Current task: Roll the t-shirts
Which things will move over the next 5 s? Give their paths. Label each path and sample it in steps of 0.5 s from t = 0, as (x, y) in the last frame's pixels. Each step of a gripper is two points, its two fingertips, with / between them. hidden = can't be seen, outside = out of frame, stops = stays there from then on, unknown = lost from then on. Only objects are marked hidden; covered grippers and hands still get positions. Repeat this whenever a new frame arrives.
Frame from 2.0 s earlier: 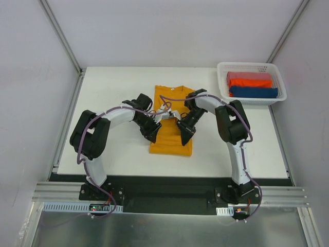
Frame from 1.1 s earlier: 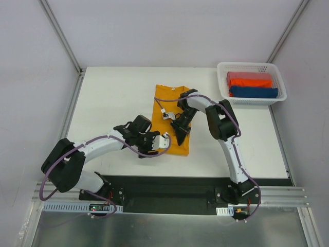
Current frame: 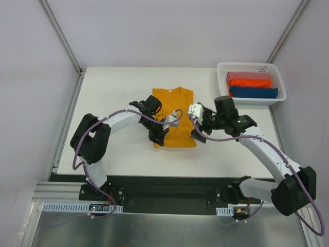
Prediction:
yellow t-shirt: (174, 118) (173, 119) (172, 121) (173, 123) (174, 125) (172, 121) (172, 121) (172, 121) (170, 121) stops
robot's left gripper: (164, 144)/(164, 145) (163, 147)/(163, 148) (162, 146)/(162, 147) (161, 140)/(161, 140) (158, 130)/(159, 130) (154, 109)/(160, 120) (156, 141)/(156, 156) (159, 141)/(158, 149) (161, 146)/(161, 147) (162, 141)/(162, 142) (163, 144)/(164, 145)
robot's right gripper: (190, 137)/(193, 119) (187, 151)/(187, 134) (182, 148)/(181, 142) (183, 150)/(183, 149) (184, 142)/(184, 142) (181, 138)/(181, 138) (180, 138)/(180, 138) (180, 139)/(180, 138) (191, 126)/(196, 118) (189, 149)/(190, 132) (183, 148)/(182, 130)

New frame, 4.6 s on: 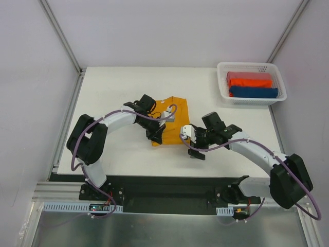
yellow t-shirt: (170, 122) (169, 123) (170, 127) (172, 131) (174, 134) (171, 129) (168, 124) stops
robot's left gripper: (162, 142)/(162, 143) (164, 143)/(164, 144) (162, 141)/(162, 141) (158, 140)/(158, 140) (158, 134)/(158, 135) (150, 126)/(151, 127) (148, 118)/(151, 127) (156, 131)/(156, 142) (157, 134)/(157, 137) (160, 134)/(159, 136) (161, 134)/(161, 135)
robot's right gripper: (190, 157)/(191, 140) (183, 150)/(181, 132) (180, 143)/(179, 135) (180, 146)/(179, 145) (184, 147)/(184, 147) (182, 140)/(182, 139) (176, 131)/(176, 130) (175, 131)/(175, 131) (173, 132)/(175, 128) (205, 109)/(215, 98) (187, 147)/(189, 131)

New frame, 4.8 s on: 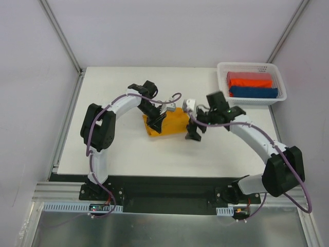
yellow t-shirt: (167, 122) (165, 127) (164, 127) (167, 136) (169, 142) (168, 139) (170, 139) (171, 139) stops
robot's left gripper: (162, 131)/(162, 132) (161, 136)/(161, 137) (160, 135)/(160, 136) (155, 141)/(156, 141) (157, 138)/(157, 138) (154, 129)/(155, 128) (148, 119)/(149, 122) (158, 136)/(159, 138) (159, 135)/(160, 137) stops
robot's right gripper: (185, 137)/(188, 121) (183, 135)/(184, 118) (181, 144)/(178, 128) (179, 140)/(178, 138) (181, 141)/(181, 140) (179, 134)/(179, 133) (181, 135)/(181, 134) (181, 136)/(182, 134) (194, 126)/(198, 118) (187, 128)/(194, 113) (183, 134)/(183, 132)

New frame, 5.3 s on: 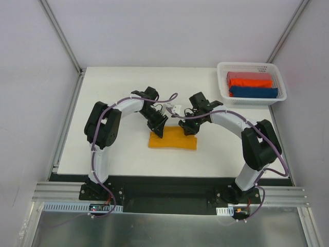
yellow t-shirt: (173, 138) (173, 138) (173, 137) (172, 136) (172, 136) (171, 135) (186, 118) (219, 85) (236, 74) (230, 83) (228, 85)
robot's left gripper: (161, 135)/(163, 137) (161, 135)/(163, 136) (163, 130)/(164, 131) (162, 127)/(163, 126) (163, 127)/(164, 127) (153, 118)/(154, 117) (141, 112)/(142, 112) (136, 120)/(138, 120) (134, 124)/(136, 124) (134, 126)/(136, 125) (136, 127)/(138, 127)
robot's right gripper: (185, 134)/(185, 133) (185, 136)/(189, 121) (176, 151)/(174, 134) (173, 152)/(170, 135) (170, 144)/(167, 128) (166, 136)/(166, 135) (181, 115)/(181, 114) (221, 70)/(222, 69) (234, 69)/(235, 68) (230, 79)/(231, 78) (224, 84)/(225, 83)

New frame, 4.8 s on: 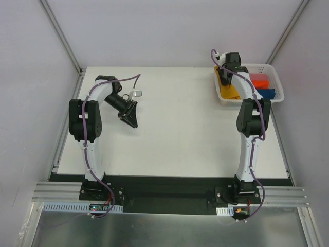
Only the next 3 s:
yellow t-shirt: (228, 85) (228, 86) (228, 88) (227, 88) (225, 88) (219, 87) (216, 87)
white plastic basket: (249, 84) (248, 85) (247, 86) (247, 86) (246, 86) (242, 88) (239, 89)
rolled pink t-shirt: (246, 78) (246, 78) (245, 79) (245, 79) (244, 80) (240, 81) (238, 82)
rolled orange t-shirt: (248, 85) (247, 86) (246, 87) (246, 87) (245, 87) (241, 88) (239, 89)
rolled navy t-shirt: (251, 94) (251, 94) (250, 96) (250, 96) (249, 96) (244, 98) (241, 98)
robot's left gripper: (136, 127)/(138, 127) (139, 130)/(141, 130) (140, 130)/(143, 130) (142, 128)/(143, 128) (143, 129)/(144, 129) (145, 131)/(147, 132) (152, 105)/(154, 107)
robot's right gripper: (224, 83)/(225, 83) (221, 84)/(226, 85) (223, 83)/(234, 85) (239, 90)/(246, 90) (227, 94)/(232, 96) (219, 94)/(222, 97) (223, 86)/(231, 92)

